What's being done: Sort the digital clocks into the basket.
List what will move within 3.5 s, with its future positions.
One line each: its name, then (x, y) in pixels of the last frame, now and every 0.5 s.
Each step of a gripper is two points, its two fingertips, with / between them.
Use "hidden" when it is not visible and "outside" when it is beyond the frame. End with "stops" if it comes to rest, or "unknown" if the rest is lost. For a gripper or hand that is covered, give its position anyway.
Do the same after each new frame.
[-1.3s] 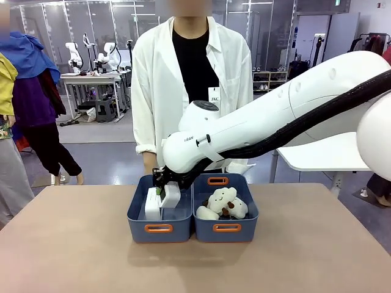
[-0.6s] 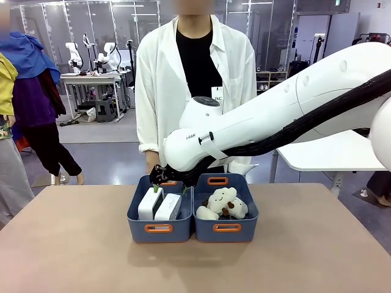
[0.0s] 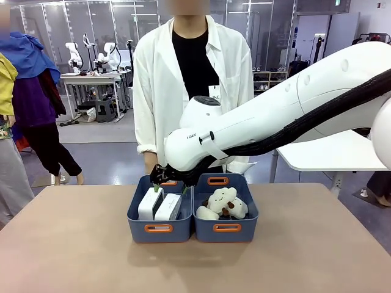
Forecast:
robot's right gripper: (181, 192)/(156, 190) (181, 192)/(156, 190) (182, 190)/(157, 186) (221, 179)/(202, 160) (299, 186)/(299, 156) (342, 182)/(347, 150) (342, 186)/(346, 154) (342, 186)/(346, 154)

